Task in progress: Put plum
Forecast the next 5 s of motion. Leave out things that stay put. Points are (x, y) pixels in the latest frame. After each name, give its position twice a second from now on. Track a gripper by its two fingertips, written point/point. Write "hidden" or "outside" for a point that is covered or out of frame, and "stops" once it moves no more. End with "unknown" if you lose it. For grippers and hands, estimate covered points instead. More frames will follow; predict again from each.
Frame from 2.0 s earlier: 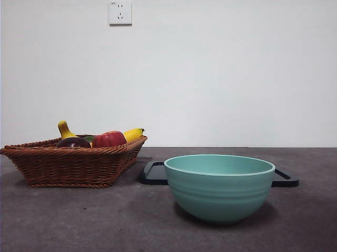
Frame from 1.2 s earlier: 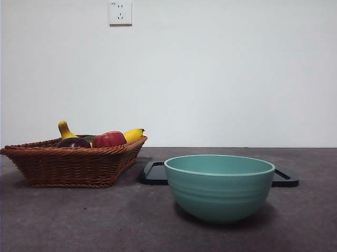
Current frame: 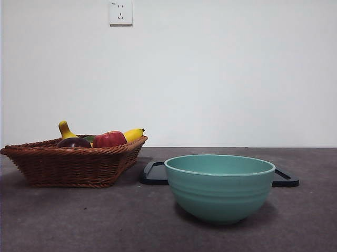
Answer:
dark purple plum: (74, 154) (74, 154) (74, 154) (74, 154) (73, 154) (72, 152) (113, 63) (190, 84) (213, 170) (220, 182) (222, 182)
left gripper: outside outside (22, 45)/(57, 25) (55, 111)/(90, 104) (60, 147)/(93, 146) (60, 154)/(88, 154) (96, 66)/(133, 64) (169, 90)/(215, 81) (198, 174)/(240, 178) (201, 179)/(246, 183) (194, 79)/(233, 66)

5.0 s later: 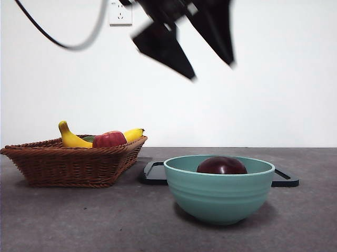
dark purple plum: (222, 182) (222, 182) (222, 182) (222, 182) (222, 182) (216, 165) (215, 130) (211, 143) (209, 153) stops
teal bowl: (220, 189) (220, 189) (220, 189) (220, 189) (220, 189) (213, 173) (213, 134) (209, 147) (207, 157) stops
left gripper: (194, 79)/(233, 66) outside (42, 50)/(64, 0) (45, 48)/(66, 0) stops
right gripper: outside outside outside (270, 70)/(308, 101) (245, 150)/(271, 156) (239, 153)/(250, 153) (236, 125)/(243, 126) (228, 140)/(241, 144) (227, 112)/(246, 116) (267, 8)/(288, 19) (315, 3)/(333, 26)

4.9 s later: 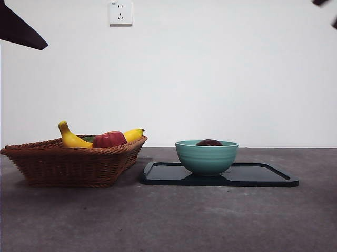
dark purple plum: (209, 153) (209, 153) (209, 153) (209, 153) (209, 153) (209, 153) (209, 153) (207, 153) (194, 86) (127, 17) (73, 72)
left gripper: (45, 48)/(66, 0) (45, 48)/(66, 0) (88, 49)/(113, 10) (152, 69)/(181, 46) (193, 124)/(221, 118) (200, 146)/(227, 144) (200, 149)/(227, 149) (199, 150)/(221, 150) (185, 84)/(209, 81) (114, 16)/(142, 14) (58, 67)/(89, 65)
right gripper: (315, 4)/(334, 26) (315, 1)/(330, 22) (315, 0)/(329, 21) (315, 0)/(329, 21) (315, 0)/(329, 21) (315, 0)/(329, 22) (315, 0)/(330, 22) (315, 0)/(330, 22) (315, 0)/(330, 22) (319, 0)/(333, 12) (321, 0)/(335, 8)

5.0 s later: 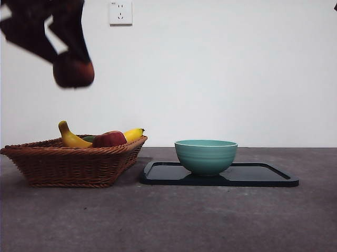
dark purple plum: (73, 69) (69, 141) (71, 153) stops
teal bowl: (206, 157) (206, 157) (206, 157) (206, 157) (206, 157) (206, 157) (206, 157) (206, 157) (207, 157) (211, 139) (219, 102)
left gripper: (58, 65)/(89, 62) (58, 132)/(85, 133) (64, 147)/(90, 148) (55, 115)/(87, 112) (52, 57)/(78, 21) (37, 51)/(58, 1) stops
right gripper: (321, 0)/(335, 8) (321, 0)/(335, 8) (321, 0)/(335, 8) (321, 0)/(335, 8) (316, 0)/(331, 6) (314, 0)/(329, 5) (271, 34)/(297, 46) (237, 97)/(264, 106) (225, 144)/(245, 149) (235, 131)/(240, 130) (244, 92)/(250, 92)

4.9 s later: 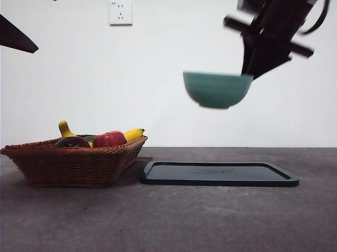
teal bowl: (217, 90) (221, 132) (225, 174) (220, 189) stops
left gripper: (36, 50)/(56, 0) (36, 50)/(56, 0) (36, 50)/(56, 0) (36, 51)/(56, 0) (36, 51)/(55, 0) (35, 51)/(55, 0) (35, 51)/(55, 0) (40, 41)/(51, 11) (44, 30)/(48, 23) (44, 30)/(48, 23) outside
right gripper: (243, 81)/(248, 82) (248, 117)/(255, 118) (253, 152)/(261, 153) (246, 156)/(259, 158) (255, 86)/(281, 97) (318, 0)/(332, 16) (324, 0)/(336, 13) (326, 0)/(334, 7) (328, 0)/(332, 0) stops

